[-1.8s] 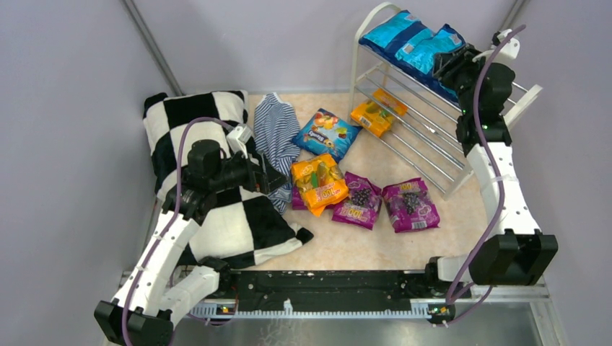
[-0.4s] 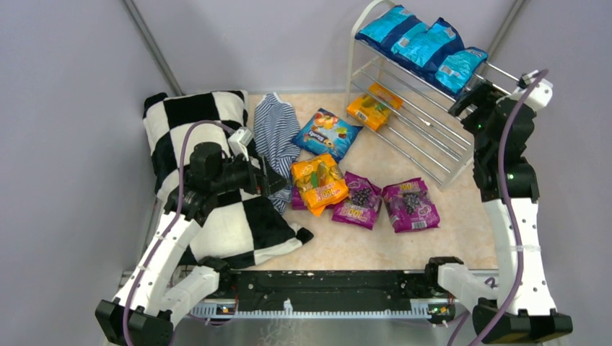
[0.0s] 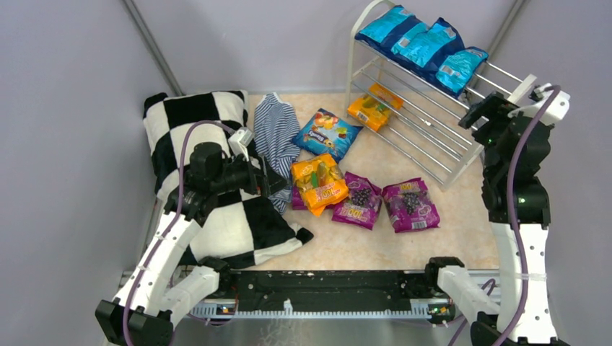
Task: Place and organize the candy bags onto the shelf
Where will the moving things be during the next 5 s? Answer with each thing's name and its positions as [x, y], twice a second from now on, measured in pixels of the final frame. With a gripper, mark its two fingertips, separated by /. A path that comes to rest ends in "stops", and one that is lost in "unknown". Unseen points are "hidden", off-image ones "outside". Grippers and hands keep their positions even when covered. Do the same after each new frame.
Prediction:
blue candy bag with fruit print: [326, 135] [326, 135] [326, 135] [326, 135] [326, 134] [330, 136] [347, 141] [348, 151] [332, 154] [320, 150] [317, 149]
robot's left gripper: [272, 178]/[290, 182] [274, 179]/[291, 181] [272, 179]/[290, 180] [273, 179]/[291, 180] [272, 180]/[291, 181] [271, 182]/[290, 183] [268, 183]/[287, 185] [276, 181]/[292, 183] [288, 166]/[295, 173] [287, 171]/[288, 171] [298, 172]/[291, 178]
robot's right gripper: [472, 104]/[503, 120] [345, 112]/[373, 106] [334, 131]/[354, 142] [340, 141]/[356, 156] [341, 139]/[349, 146] [343, 139]/[344, 139] [352, 131]/[352, 131] [352, 143]/[353, 143] [332, 150]/[332, 150] [331, 137]/[331, 136] [330, 133]/[330, 132]

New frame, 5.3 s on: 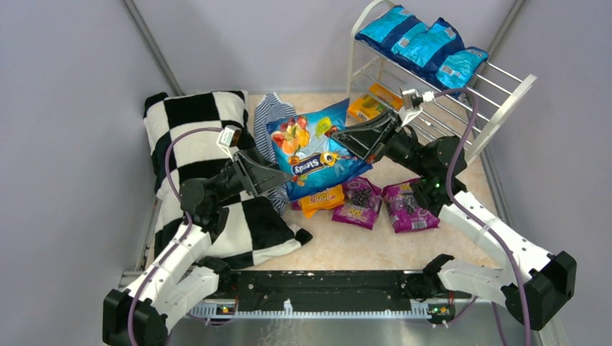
blue candy bag with fruit print: [317, 150] [312, 167] [305, 189] [302, 189] [303, 183] [316, 161] [329, 138] [325, 121] [322, 120] [323, 131] [322, 157]
robot's left gripper: [297, 171]/[292, 174] [296, 175]/[296, 175] [298, 174]/[298, 174] [294, 176]/[294, 176] [292, 172]/[292, 172] [281, 166]/[290, 152] [282, 169]/[292, 158] [306, 161]/[303, 154] [314, 154]/[308, 144] [310, 145]/[310, 145] [308, 147]/[308, 147]
robot's right gripper: [332, 132]/[332, 131] [340, 148]/[341, 147] [340, 184]/[361, 168] [301, 210]/[314, 181] [292, 190]/[300, 182] [317, 174]/[318, 174] [331, 139]/[333, 139] [324, 119]/[325, 120] [326, 120]/[326, 122] [339, 129]/[340, 136] [342, 181]/[367, 159]

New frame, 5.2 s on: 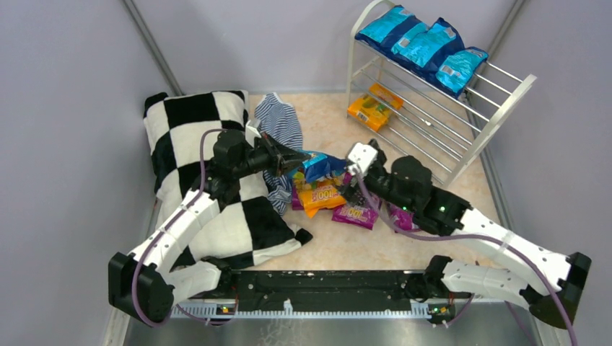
blue candy bag with fruit print: [322, 167] [316, 168] [313, 164] [347, 113] [469, 4] [508, 35] [502, 54] [497, 61] [493, 69] [489, 73] [488, 74]
robot's left gripper: [308, 155]/[308, 155] [307, 159]/[307, 159] [303, 157]/[307, 147] [248, 126]/[261, 127] [251, 137]/[268, 135] [258, 138]/[277, 137] [263, 139]/[283, 138] [264, 140]/[283, 139] [266, 141]/[285, 140] [270, 146]/[288, 145] [271, 152]/[288, 150]
robot's right gripper: [333, 183]/[352, 154] [311, 173]/[317, 156] [311, 164]/[312, 162] [342, 120]/[345, 118] outside [509, 9]/[514, 8] [506, 40]/[510, 40] [490, 55]/[494, 54] [478, 61]/[482, 60] [447, 66]/[491, 63] [458, 43]/[489, 45]

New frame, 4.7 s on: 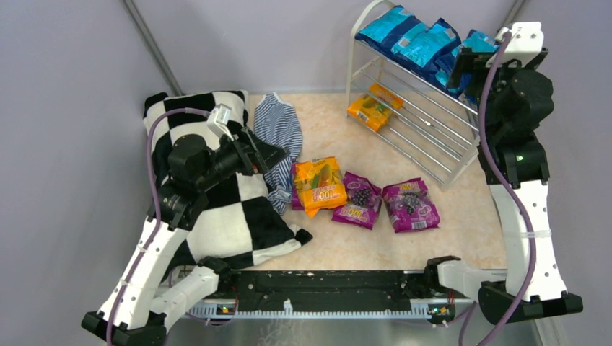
robot's left gripper: [270, 151]/[288, 150] [271, 152]/[289, 151] [269, 155]/[287, 155] [268, 156]/[287, 157] [269, 168]/[289, 167] [288, 192]/[305, 187] [299, 210]/[318, 206] [311, 205]/[313, 205] [313, 197]/[313, 197] [311, 192]/[311, 192] [309, 190]/[309, 190]
robot's right gripper: [458, 56]/[502, 56] [455, 42]/[485, 45] [440, 55]/[461, 60] [444, 67]/[481, 70] [333, 175]/[356, 166] [334, 170]/[356, 168] [336, 190]/[355, 185] [335, 196]/[355, 182] [326, 217]/[336, 186] [324, 212]/[325, 184] [312, 194]/[316, 175]

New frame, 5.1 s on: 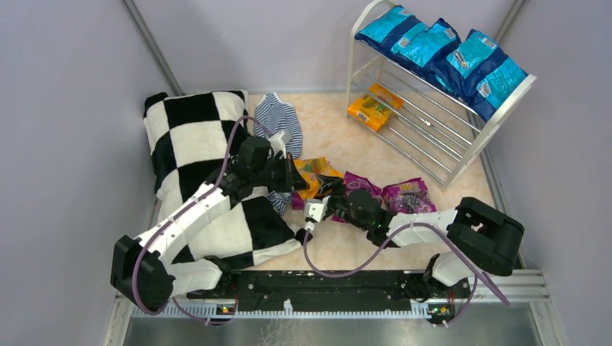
orange candy bag: [318, 178] [323, 177] [346, 161] [377, 139] [396, 140] [406, 131] stops
robot's left gripper: [309, 186]/[309, 186] [286, 161]/[301, 163] [252, 155]/[275, 157] [241, 152]/[268, 155] [239, 158]/[267, 162] [238, 162]/[266, 165] [241, 162]/[268, 165] [243, 163]/[271, 167] [244, 164]/[271, 167] [248, 163]/[275, 165] [287, 189]/[305, 188]
robot's right gripper: [312, 190]/[316, 175] [319, 184]/[320, 181] [351, 164]/[353, 161] [374, 146]/[376, 143] [390, 138]/[391, 135] [402, 125]/[404, 123] [403, 119]/[404, 117] [400, 124]/[404, 119] [387, 137]/[401, 119] [352, 151]/[376, 133] [345, 202]/[364, 178]

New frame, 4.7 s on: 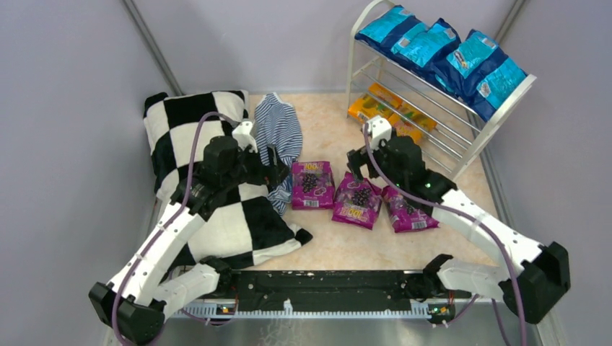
purple candy bag: [358, 201] [358, 201] [358, 199] [358, 193] [360, 183] [363, 173] [368, 121] [376, 88] [384, 76] stops
robot's left gripper: [266, 167]/[290, 170] [282, 187]/[302, 184] [270, 182]/[292, 180] [264, 180]/[288, 179] [259, 179]/[284, 180] [253, 178]/[278, 179] [248, 171]/[275, 174] [248, 166]/[275, 169] stops
robot's right gripper: [348, 163]/[374, 148] [348, 226]/[357, 198] [353, 226]/[359, 200] [354, 209]/[359, 196] [356, 197]/[357, 196] [362, 176]/[362, 176] [367, 123]/[367, 123] [369, 83]/[369, 83] [386, 65]/[386, 65] [388, 64]/[388, 63] [377, 74]/[377, 74]

